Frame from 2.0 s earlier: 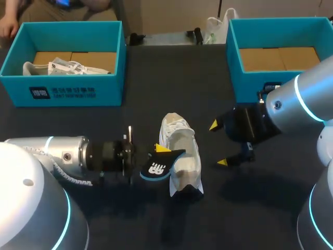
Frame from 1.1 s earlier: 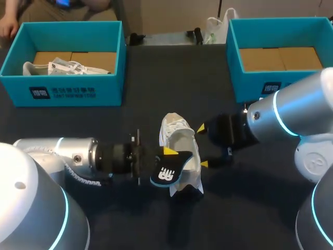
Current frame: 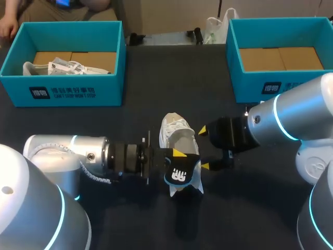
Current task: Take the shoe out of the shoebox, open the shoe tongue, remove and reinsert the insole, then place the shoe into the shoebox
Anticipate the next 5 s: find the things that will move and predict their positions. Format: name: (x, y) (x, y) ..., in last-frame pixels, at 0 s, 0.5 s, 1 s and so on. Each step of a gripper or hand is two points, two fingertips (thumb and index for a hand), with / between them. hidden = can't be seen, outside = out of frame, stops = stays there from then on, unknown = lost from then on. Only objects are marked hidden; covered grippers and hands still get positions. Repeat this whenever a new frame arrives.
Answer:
black insole: (182, 168) (183, 169) (186, 172) (186, 172) (187, 168) (187, 165) (187, 164) (187, 159) (186, 158) (186, 157) (185, 152)
robot's right gripper: (204, 165)/(202, 137) (211, 169)/(207, 140) stops

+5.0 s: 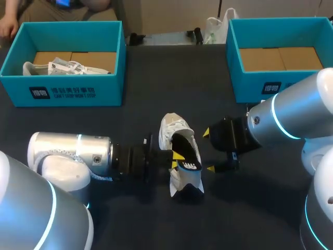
robot's left gripper: (184, 160)/(184, 161) (186, 155)/(185, 162) (183, 163)/(183, 164) (182, 159)/(181, 160) (184, 156)/(184, 162) (182, 163)/(182, 164) (181, 158)/(181, 159) (182, 161)/(181, 165) (179, 165)/(179, 166) (180, 153)/(175, 169) (174, 139)/(165, 158)

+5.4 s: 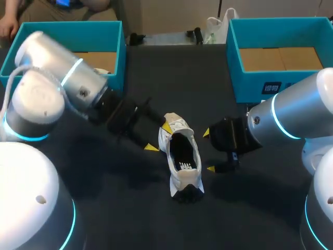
robot's left gripper: (171, 134)/(160, 149) (174, 133)/(148, 150) (175, 135)/(147, 148) (177, 140)/(148, 152) (178, 135)/(159, 141) (179, 145)/(178, 145) (183, 159)/(182, 159) (188, 169)/(187, 169) (188, 170)/(188, 171) (188, 176)/(188, 177) (187, 172)/(187, 172)
robot's right gripper: (211, 167)/(207, 139) (225, 159)/(221, 131) (249, 146)/(245, 119) (272, 125)/(265, 99) (278, 113)/(271, 87) stops

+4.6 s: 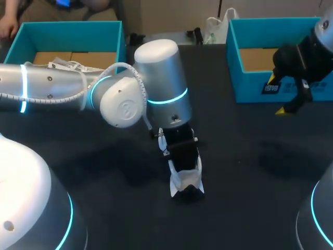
robot's left gripper: (188, 177)/(188, 177) (185, 168)/(185, 168) (184, 158)/(184, 158) (184, 151)/(184, 151) (186, 147)/(173, 151) (193, 146)/(165, 151) (196, 139)/(168, 144) (191, 124)/(163, 130) (181, 127)/(170, 130) (184, 137)/(173, 140) (186, 142)/(174, 145)

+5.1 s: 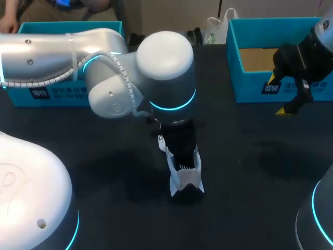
white sneaker: (181, 156) (181, 156) (181, 156) (181, 156) (181, 156) (181, 156) (181, 156) (181, 156) (181, 156) (180, 147) (178, 132)
robot's left gripper: (187, 142)/(174, 145) (190, 133)/(170, 143) (189, 127)/(164, 142) (190, 125)/(171, 146) (189, 135)/(183, 162) (184, 155)/(192, 182) (182, 168)/(189, 196) (185, 173)/(191, 200) (187, 180)/(191, 197) (186, 188)/(187, 193) (186, 176)/(187, 181)

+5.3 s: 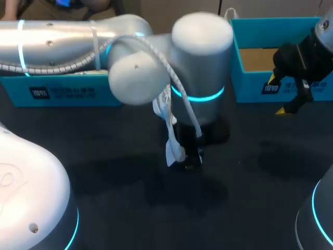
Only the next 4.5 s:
white sneaker: (177, 123) (174, 103) (174, 103) (169, 96) (143, 79) (118, 62) (92, 46) (63, 36) (40, 24) (37, 14)
person's hand: (17, 32)/(11, 39) outside outside outside outside outside (24, 8)/(22, 16) (16, 22)/(13, 29) (10, 32)/(6, 39) (10, 31)/(8, 38)
robot's left gripper: (188, 162)/(190, 167) (187, 143)/(189, 147) (187, 142)/(189, 147) (182, 135)/(183, 139) (151, 110)/(151, 114) (113, 88)/(112, 91) (77, 74)/(75, 77) (45, 63)/(43, 65) (26, 51)/(24, 54) (24, 40)/(22, 43)

